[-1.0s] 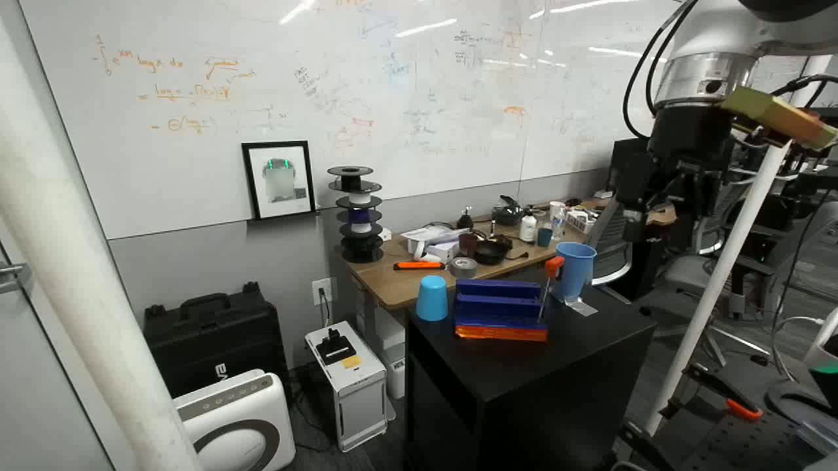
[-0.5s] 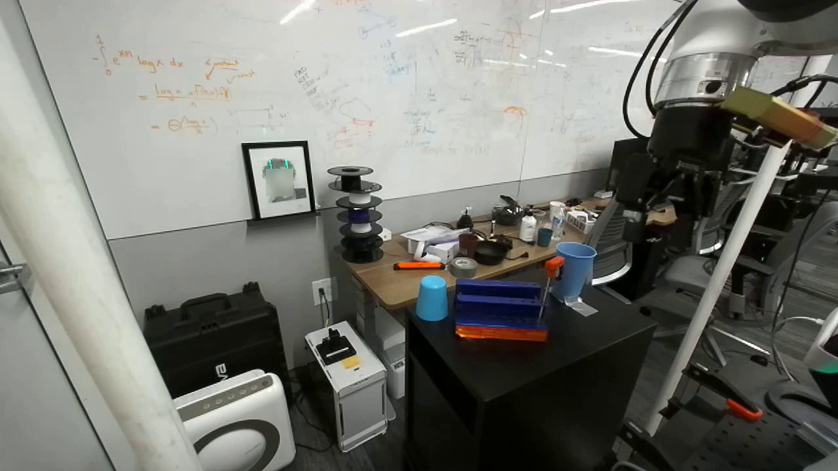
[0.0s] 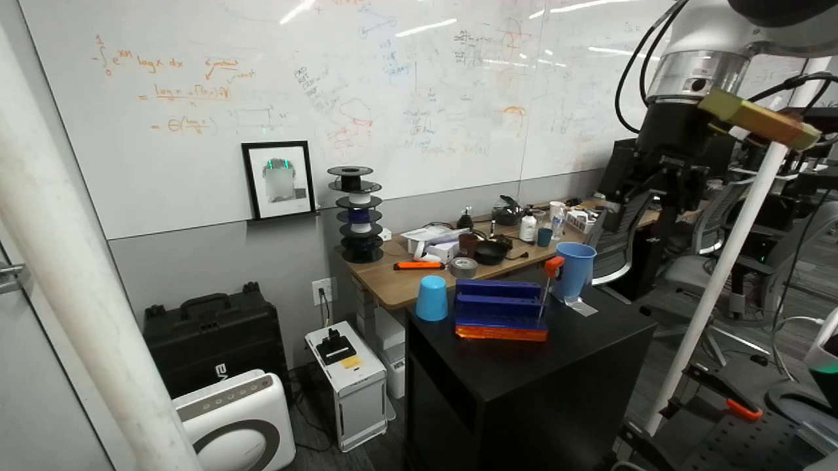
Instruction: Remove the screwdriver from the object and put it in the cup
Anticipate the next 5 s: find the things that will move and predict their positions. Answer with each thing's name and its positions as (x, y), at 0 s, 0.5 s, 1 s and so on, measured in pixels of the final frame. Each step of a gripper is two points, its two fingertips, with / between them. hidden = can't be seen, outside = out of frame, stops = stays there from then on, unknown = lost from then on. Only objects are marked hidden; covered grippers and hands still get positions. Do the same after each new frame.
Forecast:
orange-handled screwdriver: (549, 283) (549, 283) (549, 283) (546, 281) (541, 280) (532, 278) (529, 277) (529, 277) (530, 278) (534, 279) (538, 269)
gripper: (657, 238)/(611, 232) (600, 239)/(550, 227) (592, 264)/(544, 248) (601, 279)/(557, 262) (586, 292)/(549, 275) (577, 280)/(537, 260) (574, 258)/(534, 239) (568, 268)/(525, 257) (578, 271)/(538, 270) (554, 272)/(531, 274) (529, 276)/(525, 276)

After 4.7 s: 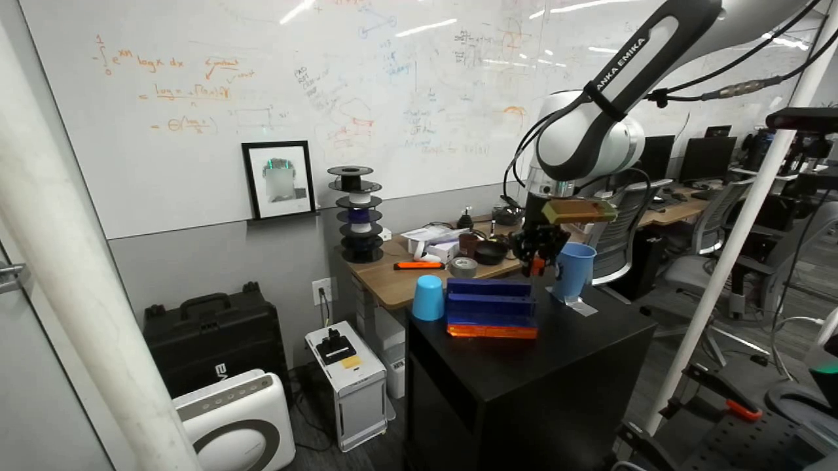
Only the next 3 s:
orange-handled screwdriver: (536, 280) (541, 260) (546, 241) (573, 217) (614, 191) (597, 214) (574, 239)
gripper: (539, 274)/(526, 276) (527, 273)/(522, 274) (537, 248)/(532, 248) (567, 198)/(561, 198) (609, 186)/(603, 185) (592, 213)/(586, 213) (573, 235)/(567, 234)

